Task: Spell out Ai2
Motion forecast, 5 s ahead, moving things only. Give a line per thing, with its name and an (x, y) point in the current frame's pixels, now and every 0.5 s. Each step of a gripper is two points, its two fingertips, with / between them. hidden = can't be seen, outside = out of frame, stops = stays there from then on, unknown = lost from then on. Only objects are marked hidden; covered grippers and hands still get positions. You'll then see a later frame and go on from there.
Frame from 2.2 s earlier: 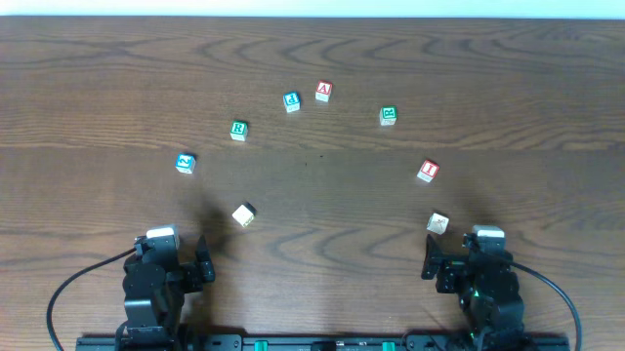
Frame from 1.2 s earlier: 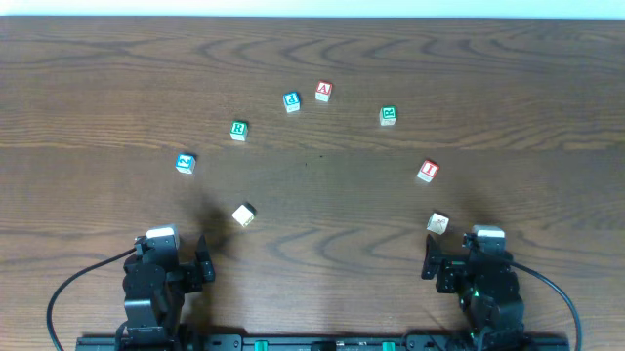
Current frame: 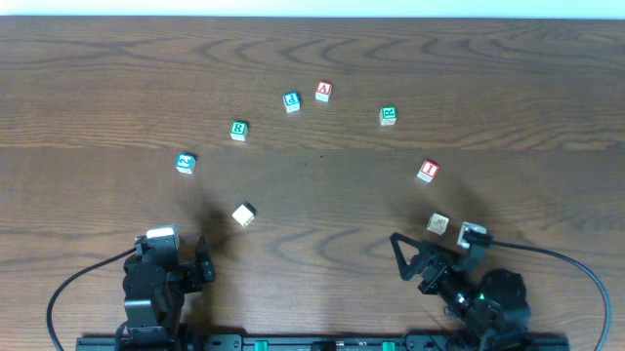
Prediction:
robot's right gripper: (395, 236)/(419, 242) (390, 207)/(420, 214) (401, 157)/(446, 172) (405, 164)/(443, 180) (418, 170)/(434, 178) (418, 168)/(433, 174) (386, 167)/(398, 168) (312, 171)/(323, 168) (306, 161)/(318, 159) (322, 153)/(333, 153) (319, 149)/(330, 150)

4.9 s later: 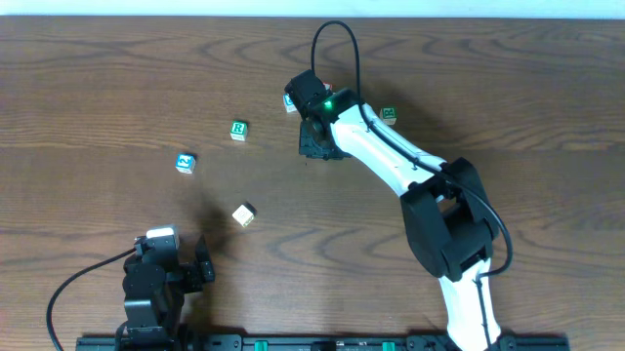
robot's right gripper: (319, 149)/(330, 150) (319, 153)/(330, 154) (309, 151)/(340, 155) (295, 90)/(331, 97) (315, 79)/(348, 89) (314, 76)/(346, 85) (315, 88)/(340, 95) (320, 90)/(335, 94) (327, 100)/(340, 101) (335, 81)/(347, 81) (339, 90)/(353, 87)

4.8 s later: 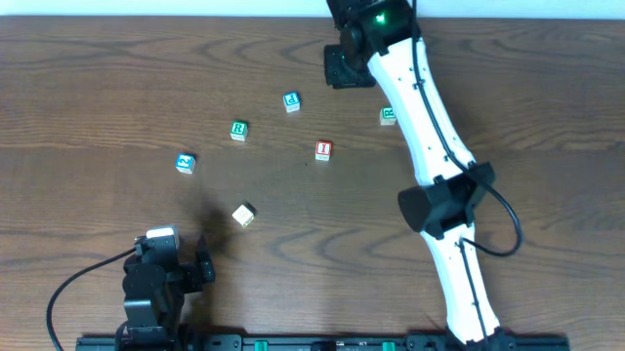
robot's right gripper: (341, 83)/(354, 82) (377, 98)/(392, 96) (362, 150)/(374, 150) (338, 149)/(350, 149) (283, 139)/(295, 138) (291, 149)/(302, 149) (297, 150)/(308, 151) (299, 153)/(310, 154) (299, 152)/(314, 153) (297, 150)/(313, 151) (295, 138)/(313, 140)

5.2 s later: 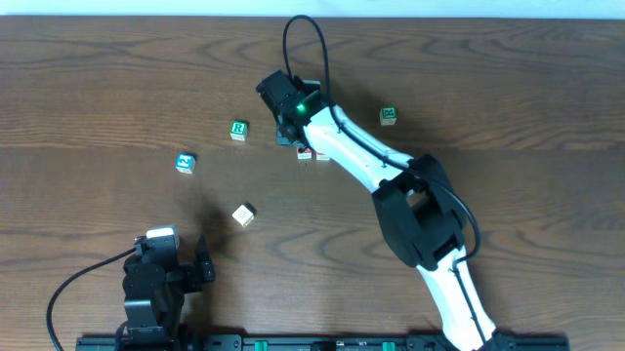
robot's left gripper: (154, 243)/(202, 239) (154, 243)/(202, 239) (156, 242)/(204, 238) (185, 227)/(229, 232) (190, 206)/(235, 218) (150, 214)/(197, 200) (139, 148)/(190, 151) (167, 163)/(209, 171) (169, 157)/(211, 167) (169, 161)/(195, 166) (173, 160)/(192, 162)
robot's right gripper: (296, 131)/(316, 132) (297, 82)/(334, 80) (388, 126)/(439, 116) (391, 183)/(441, 172) (388, 179)/(445, 167) (383, 167)/(445, 156) (398, 157)/(460, 151) (401, 157)/(463, 150) (406, 157)/(468, 149) (410, 152)/(473, 146) (408, 145)/(471, 139)

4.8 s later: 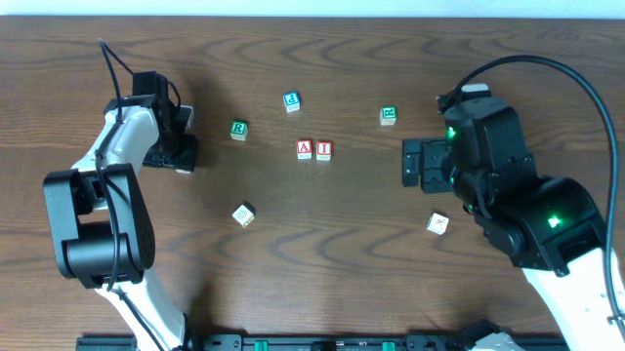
blue number 2 block: (186, 163) (182, 163) (199, 148) (210, 138) hidden hidden hidden hidden hidden (352, 144) (352, 144)
robot's left gripper: (170, 160)/(192, 163) (176, 160)/(189, 161) (179, 153)/(190, 154) (258, 124)/(265, 133) (353, 132)/(352, 144) (353, 143)/(350, 154) (352, 145)/(350, 156) (352, 146)/(350, 158) (351, 138)/(349, 156) (344, 101)/(348, 129) (240, 102)/(240, 103)
robot's right gripper: (408, 145)/(471, 140) (407, 142)/(471, 137) (405, 135)/(469, 129) (465, 110)/(539, 104) (491, 127)/(571, 122) (493, 133)/(573, 127) (493, 134)/(573, 128) (493, 134)/(574, 128) (493, 134)/(574, 128) (517, 128)/(601, 130) (457, 132)/(460, 132)

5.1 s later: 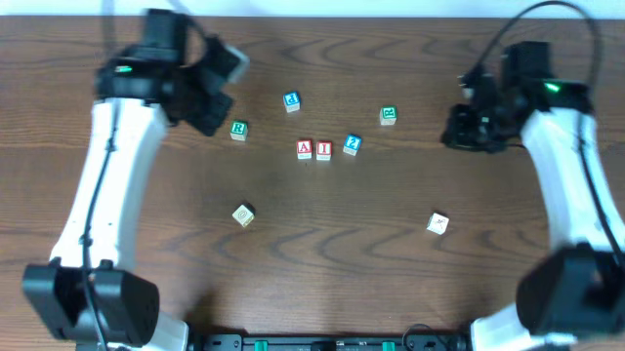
blue number 2 block: (352, 144) (352, 144) (352, 144) (351, 144) (348, 143) (346, 143) (342, 144) (339, 144) (339, 144) hidden hidden
robot's left gripper: (221, 108)/(222, 109) (219, 130)/(220, 130) (252, 139)/(252, 139) (254, 138)/(254, 138) (253, 138)/(253, 138) (251, 138)/(252, 138) (250, 138)/(251, 138) (249, 150)/(250, 150) (278, 166)/(278, 166) (258, 152)/(259, 152) (258, 150)/(259, 150)
robot's right gripper: (439, 139)/(439, 139) (374, 146)/(374, 146) (368, 144)/(368, 144) (362, 139)/(362, 139) (357, 141)/(357, 141) (356, 145)/(356, 145) (351, 145)/(351, 145) (353, 153)/(353, 153) (361, 145)/(361, 145) (333, 164)/(333, 164) (331, 171)/(331, 171)

